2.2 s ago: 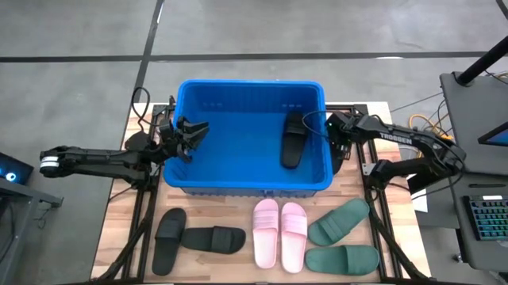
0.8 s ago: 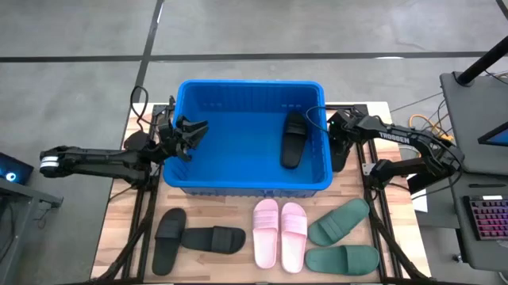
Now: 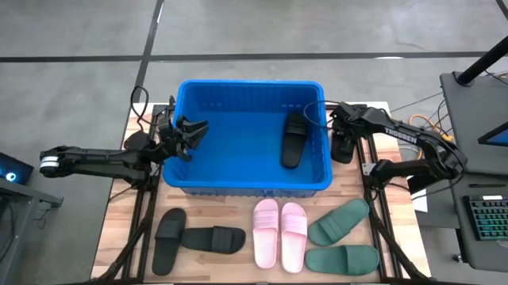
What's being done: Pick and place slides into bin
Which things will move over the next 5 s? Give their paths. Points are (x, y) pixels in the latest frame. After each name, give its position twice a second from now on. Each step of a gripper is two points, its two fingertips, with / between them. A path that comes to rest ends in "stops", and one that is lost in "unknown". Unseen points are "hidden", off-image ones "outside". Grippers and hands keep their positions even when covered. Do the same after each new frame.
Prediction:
black slide sandal: (342, 137) (347, 134) (348, 131) (346, 123) (344, 110) (343, 97) (336, 99) (333, 103) (311, 108) (290, 114) (275, 124)
robot's right gripper: (351, 131)/(351, 131) (355, 127)/(355, 127) (361, 122)/(361, 122) (356, 111)/(357, 111) (348, 101)/(348, 101) (344, 88)/(344, 87) (335, 88)/(335, 88) (323, 91)/(323, 91) (303, 99)/(303, 99) (287, 99)/(287, 99) (281, 113)/(281, 113)

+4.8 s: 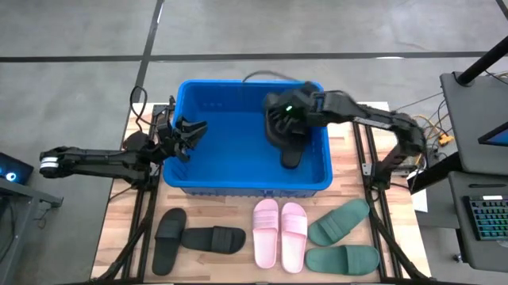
black slide sandal: (278, 120) (271, 131) (269, 135) (270, 133) (269, 132) (269, 132) (269, 132) (270, 134) (269, 136) stops
robot's right gripper: (286, 107)/(286, 107) (280, 117)/(280, 117) (278, 122)/(278, 121) (278, 117)/(278, 116) (276, 118)/(276, 117) (277, 119)/(277, 119) (276, 120)/(277, 118) (275, 123)/(277, 118) (275, 127)/(277, 121) (273, 133)/(276, 125) (271, 128)/(276, 120)

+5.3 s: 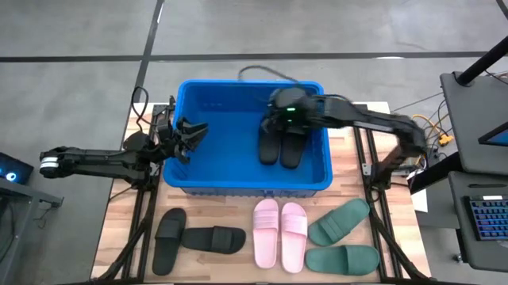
robot's left gripper: (204, 121)/(203, 126) (203, 120)/(202, 125) (191, 113)/(189, 118) (202, 123)/(198, 129) (227, 113)/(226, 125) (236, 152)/(226, 159) (224, 186)/(220, 188) (218, 210)/(217, 214) (197, 233)/(201, 240) (179, 248)/(183, 260) (170, 225)/(175, 240)
robot's right gripper: (265, 109)/(271, 102) (291, 123)/(291, 120) (313, 146)/(313, 146) (310, 145)/(310, 144) (309, 147)/(309, 146) (312, 144)/(312, 144) (316, 142)/(316, 142) (313, 145)/(313, 145) (312, 145)/(312, 145) (310, 148)/(310, 148) (308, 150)/(308, 150)

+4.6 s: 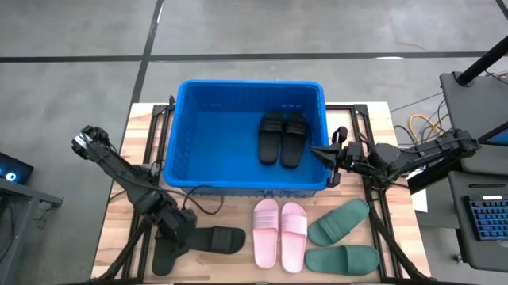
black slide sandal: (168, 241) (168, 241) (168, 241) (168, 241) (165, 243) (162, 246) (169, 246) (190, 245) (219, 222) (244, 162) (242, 138)
robot's left gripper: (174, 245)/(178, 258) (171, 228)/(175, 243) (166, 235)/(168, 251) (168, 230)/(170, 245) (170, 230)/(171, 243) (170, 236)/(170, 236) (158, 241)/(158, 241) (186, 234)/(186, 234) (224, 213)/(224, 213) (240, 144)/(240, 144) (240, 118)/(240, 118)

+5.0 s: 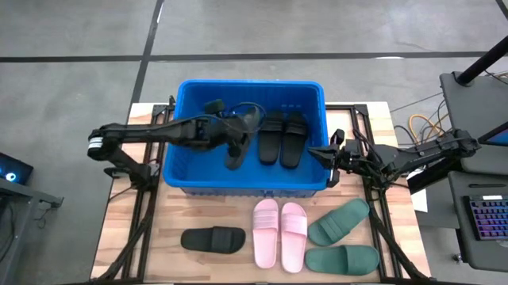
black slide sandal: (242, 138) (227, 127) (214, 128) (206, 131) (202, 130) (204, 132) stops
robot's left gripper: (240, 118)/(240, 118) (227, 107)/(227, 107) (216, 110)/(216, 110) (212, 111)/(212, 111) (208, 109)/(208, 109) (212, 111)/(212, 111) (210, 111)/(211, 116) (209, 107)/(211, 120) (203, 108)/(207, 121) (213, 116)/(219, 127) (202, 152)/(200, 158)

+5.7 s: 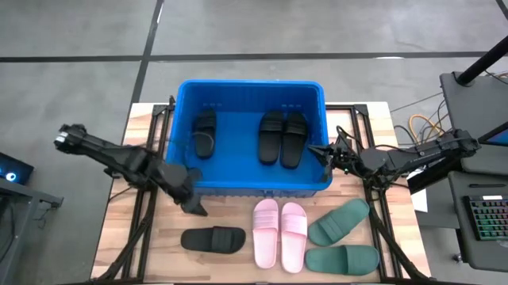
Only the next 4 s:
black slide sandal: (214, 240) (214, 240) (214, 240) (214, 240) (216, 241) (213, 241) (222, 224) (225, 179) (231, 150)
robot's left gripper: (201, 208)/(205, 214) (200, 231)/(208, 238) (206, 241)/(217, 247) (218, 245)/(229, 250) (221, 246)/(224, 248) (220, 250)/(220, 250) (225, 240)/(225, 240) (219, 180)/(219, 180) (227, 152)/(227, 152)
robot's right gripper: (308, 147)/(308, 147) (308, 147)/(308, 147) (306, 153)/(306, 152) (306, 153)/(306, 152) (306, 153)/(306, 152) (306, 153)/(306, 153) (306, 153)/(306, 153) (313, 148)/(313, 147) (298, 142)/(300, 132)

